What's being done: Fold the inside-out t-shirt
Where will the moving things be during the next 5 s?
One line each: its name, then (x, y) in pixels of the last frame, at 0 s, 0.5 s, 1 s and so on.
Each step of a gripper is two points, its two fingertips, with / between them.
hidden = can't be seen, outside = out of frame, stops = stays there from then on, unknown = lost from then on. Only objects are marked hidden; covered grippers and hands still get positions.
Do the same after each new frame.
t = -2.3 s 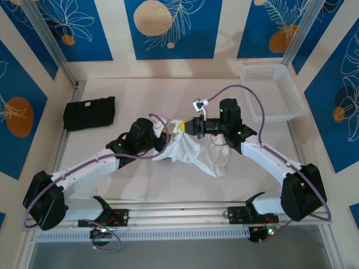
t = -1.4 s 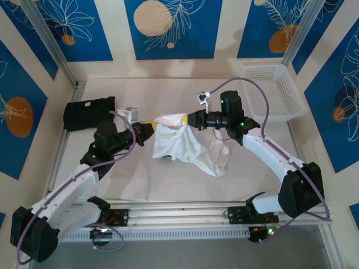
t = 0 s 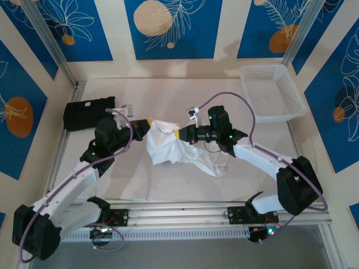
robot's left gripper: (150, 120)/(150, 120) (147, 125)/(150, 124) (155, 136)/(160, 136) (165, 138)/(169, 138) (170, 130)/(170, 130) (162, 128)/(162, 128) (164, 134)/(168, 135) (168, 134)/(172, 134) (172, 131)/(172, 131) (168, 130)/(168, 130) (168, 129)/(168, 129)
robot's right gripper: (175, 134)/(175, 134) (173, 140)/(173, 140) (173, 142)/(173, 142) (173, 143)/(173, 142) (174, 144)/(174, 144) (176, 140)/(176, 139) (175, 139)/(175, 139) (174, 139)/(175, 139) (175, 139)/(175, 139) (179, 129)/(179, 128) (181, 141)/(185, 138)

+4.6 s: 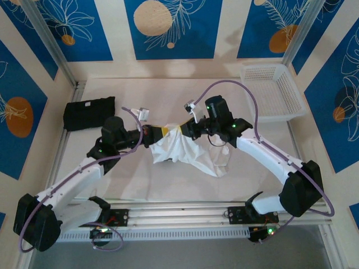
white t-shirt: (190, 150) (187, 151) (188, 152) (189, 152) (190, 152) (190, 152) (190, 152) (193, 151) (199, 149) (196, 154) (195, 157)
robot's left gripper: (167, 130)/(167, 130) (168, 129)/(168, 129) (168, 129)/(168, 129) (164, 126)/(164, 126) (159, 129)/(165, 130) (167, 135)/(170, 137) (169, 137)/(171, 138) (169, 138)/(169, 138) (201, 161)/(201, 161) (201, 165)/(206, 171) (170, 172)/(178, 176)
robot's right gripper: (180, 128)/(181, 127) (178, 146)/(182, 142) (166, 143)/(172, 138) (174, 141)/(174, 141) (173, 142)/(173, 142) (173, 141)/(173, 141) (174, 140)/(174, 140) (176, 139)/(176, 138) (213, 122)/(219, 122) (210, 139)/(215, 140) (199, 176)/(206, 176)

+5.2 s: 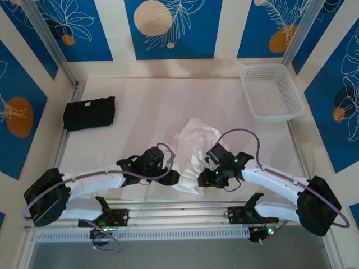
white t-shirt: (196, 157) (196, 157) (194, 155) (192, 153) (192, 153) (191, 153) (191, 155) (191, 159) (191, 159) (189, 151) (184, 127)
robot's left gripper: (170, 175)/(178, 178) (176, 176)/(181, 178) (177, 177)/(177, 177) (167, 161)/(167, 161) (168, 163)/(168, 163) (161, 161)/(161, 161) (162, 171)/(162, 171) (154, 166)/(163, 166) (156, 157)/(166, 156) (164, 150)/(164, 150) (143, 119)/(146, 120)
robot's right gripper: (200, 184)/(208, 185) (202, 192)/(209, 193) (204, 190)/(204, 191) (205, 174)/(205, 174) (195, 170)/(195, 170) (199, 175)/(199, 175) (198, 184)/(198, 184) (201, 157)/(209, 157) (194, 132)/(207, 132) (193, 128)/(193, 127) (210, 98)/(212, 97)

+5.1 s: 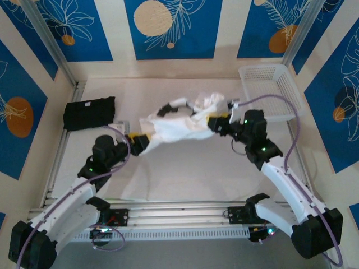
white t-shirt: (182, 121) (187, 146) (187, 146) (190, 147) (190, 146) (188, 147) (186, 148) (186, 149) (187, 151) (184, 154) (183, 155)
robot's left gripper: (141, 133)/(148, 134) (142, 150)/(153, 149) (153, 142)/(166, 144) (163, 138)/(174, 142) (172, 133)/(172, 133) (162, 120)/(162, 120) (147, 122)/(150, 123) (157, 141)/(168, 146) (176, 144)/(178, 145) (173, 131)/(173, 131) (171, 133)/(171, 133)
robot's right gripper: (208, 116)/(215, 115) (192, 145)/(202, 142) (193, 137)/(194, 136) (196, 121)/(196, 121) (192, 118)/(193, 118) (199, 115)/(199, 115) (189, 118)/(190, 118) (186, 116)/(186, 116) (191, 109)/(192, 110) (189, 131)/(196, 128) (184, 144)/(187, 143)

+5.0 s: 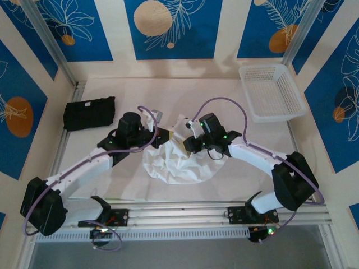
robot's left gripper: (171, 133)/(171, 133) (151, 134)/(159, 136) (170, 146)/(177, 148) (178, 144)/(179, 144) (172, 134)/(172, 134) (171, 136)/(171, 136) (169, 136)/(169, 136) (150, 135)/(157, 138) (169, 139)/(174, 144) (176, 138)/(179, 141) (179, 135)/(179, 135)
robot's right gripper: (184, 144)/(187, 142) (182, 133)/(182, 133) (182, 133)/(182, 133) (185, 133)/(185, 132) (194, 129)/(194, 129) (194, 135)/(198, 134) (187, 138)/(187, 138) (184, 133)/(184, 133) (182, 135)/(183, 135) (183, 136)/(183, 136) (185, 128)/(189, 127)

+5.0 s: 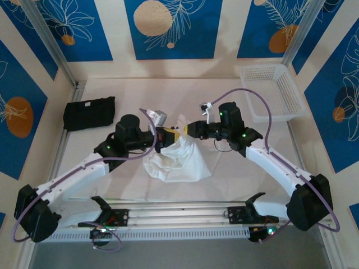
robot's left gripper: (179, 135)/(179, 135) (184, 129)/(184, 129) (182, 127)/(182, 127) (166, 130)/(174, 135) (173, 138)/(178, 141) (179, 135)/(179, 135) (177, 133)/(177, 133) (176, 131)/(176, 131) (176, 130)/(176, 130) (172, 131)/(174, 131) (166, 136)/(172, 139)
robot's right gripper: (185, 128)/(189, 128) (187, 145)/(193, 139) (180, 141)/(180, 140) (190, 135)/(190, 135) (191, 135)/(191, 135) (195, 136)/(195, 136) (197, 133)/(201, 132) (195, 147)/(198, 144) (183, 139)/(186, 136) (189, 132)/(189, 132) (186, 131)/(186, 131)

